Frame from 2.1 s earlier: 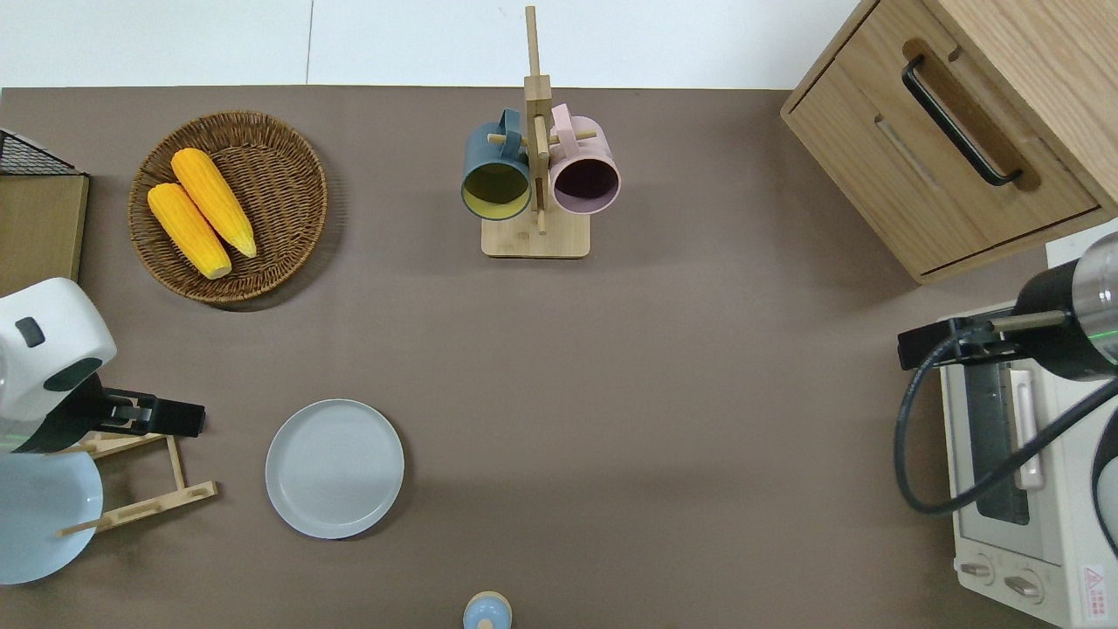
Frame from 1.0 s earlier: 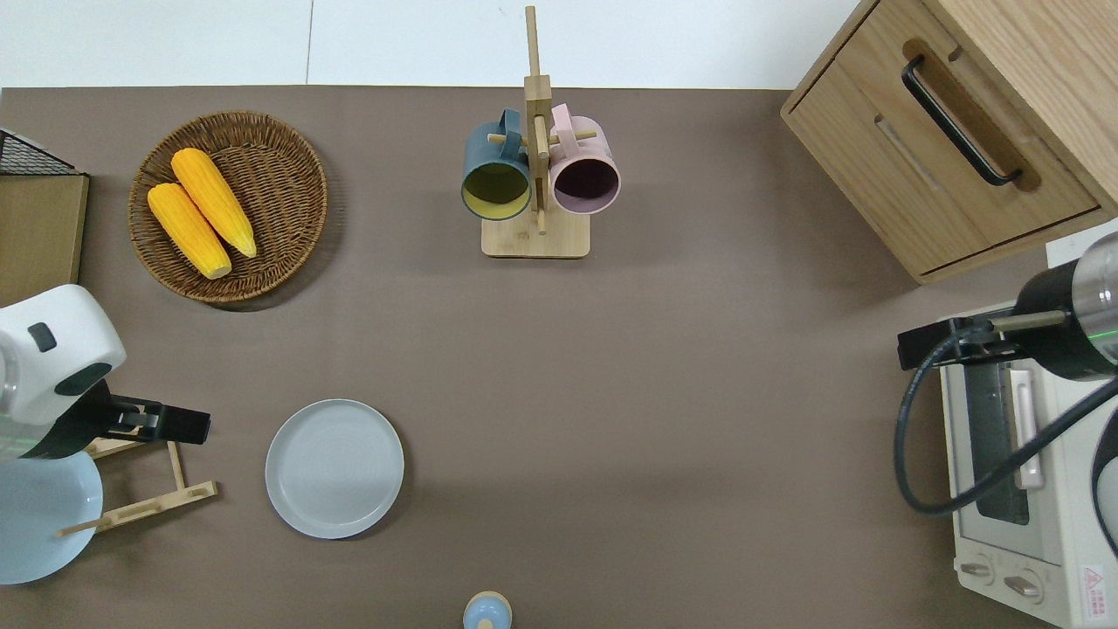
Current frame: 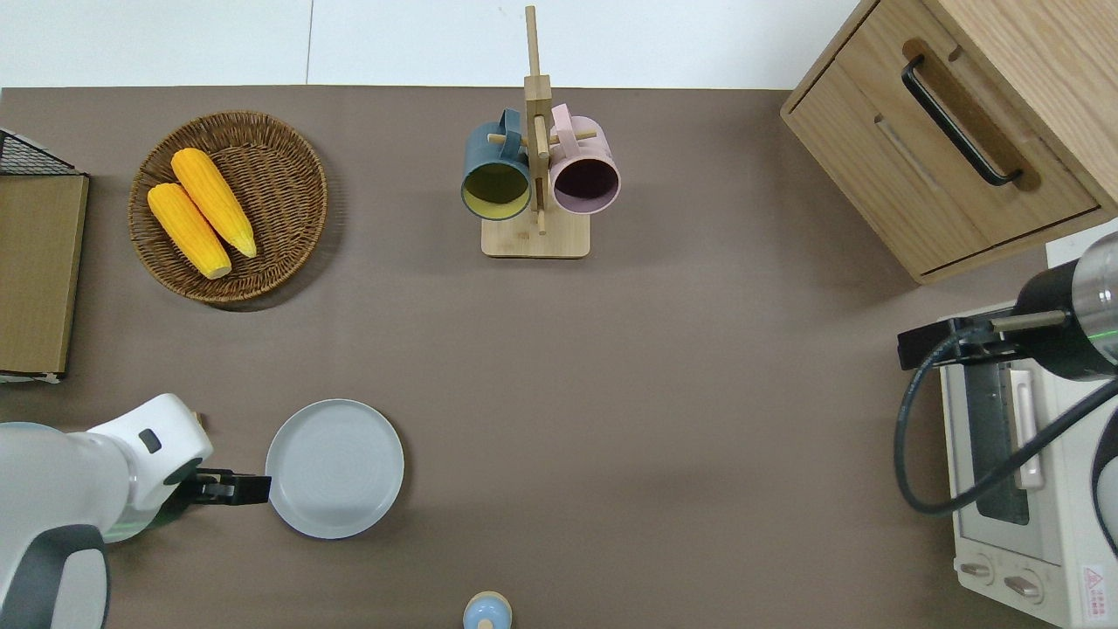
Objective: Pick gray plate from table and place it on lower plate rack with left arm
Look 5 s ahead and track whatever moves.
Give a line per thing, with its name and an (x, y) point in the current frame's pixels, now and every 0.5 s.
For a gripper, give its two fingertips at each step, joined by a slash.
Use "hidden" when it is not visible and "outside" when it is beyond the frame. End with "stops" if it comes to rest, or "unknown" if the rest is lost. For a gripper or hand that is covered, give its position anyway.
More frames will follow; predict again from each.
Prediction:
gray plate: (334, 468) (334, 468) (334, 468) (334, 468) (334, 468) (339, 475) (343, 482) (341, 487) (328, 490) (304, 489) (266, 484)
robot's left gripper: (262, 484)/(189, 479) (279, 500)/(210, 495) (291, 499)/(226, 496) (301, 490)/(238, 487) (305, 487)/(250, 484) (289, 485)/(274, 484) (287, 483)/(281, 483) (280, 488)/(277, 488) (262, 489)/(260, 489) (235, 487)/(233, 487) (190, 482)/(187, 482)

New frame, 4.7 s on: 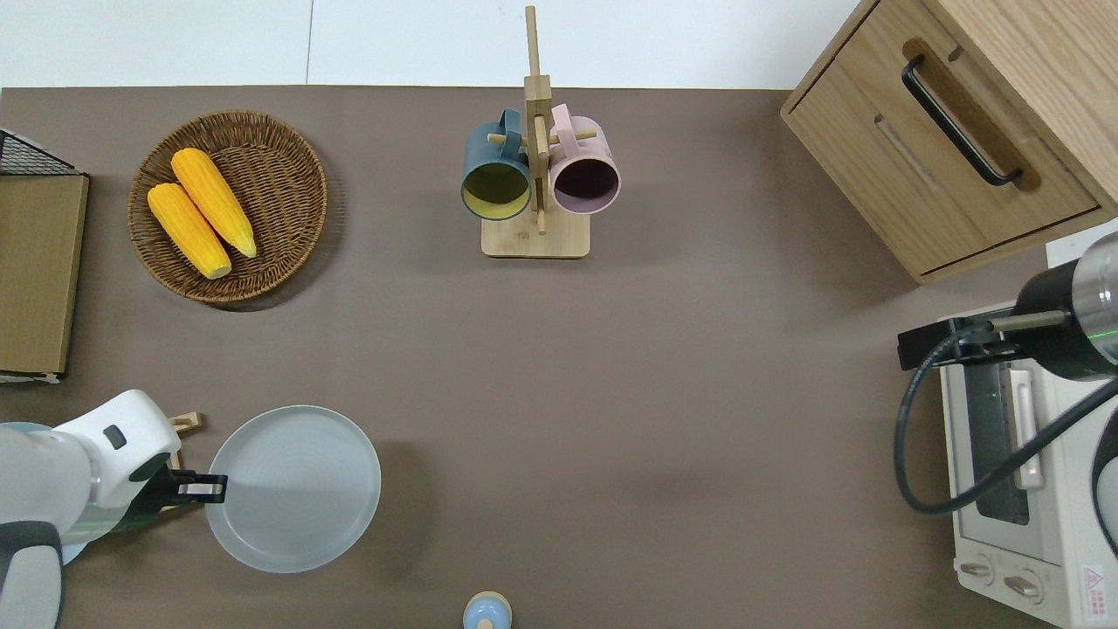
gray plate: (293, 489) (253, 482) (222, 480) (160, 499) (97, 518) (65, 525) (93, 496) (107, 486) (113, 481) (119, 475) (124, 470)
robot's left gripper: (220, 486)/(217, 486) (169, 481)/(166, 481) (138, 480)/(135, 480) (58, 505)/(54, 506) outside outside (16, 513)/(12, 514) (26, 505)/(22, 506) (54, 493)/(50, 494) (62, 491)/(58, 492) (93, 482)/(28, 497)

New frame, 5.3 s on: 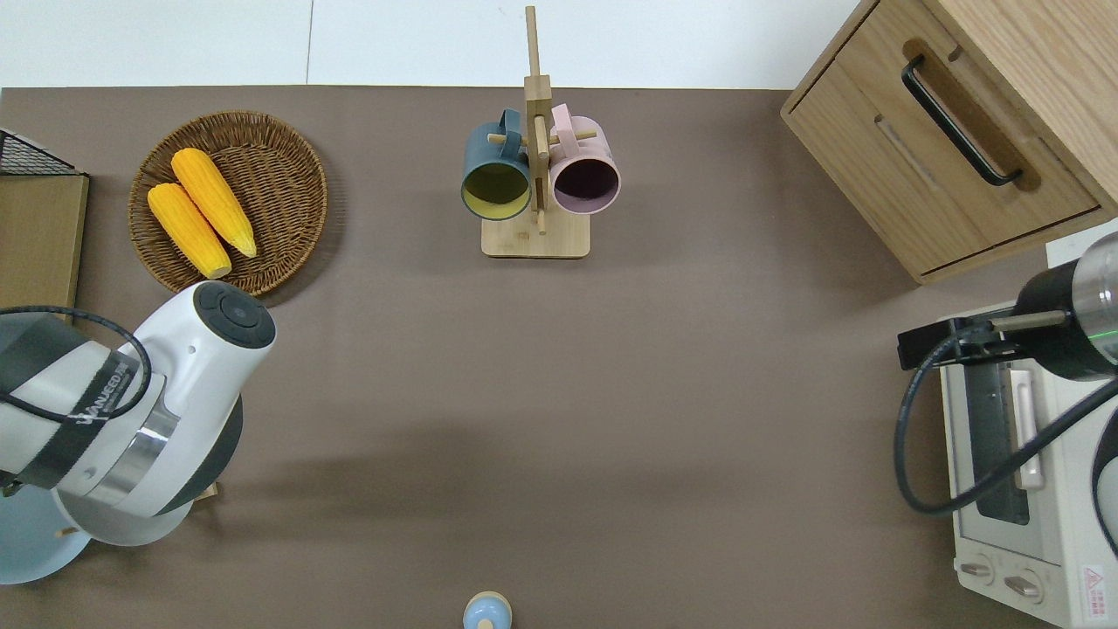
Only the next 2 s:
robot's left gripper: (106, 464)/(11, 488) (135, 432)/(36, 465) (191, 409)/(89, 435) (245, 394)/(148, 405) (254, 390)/(168, 372)

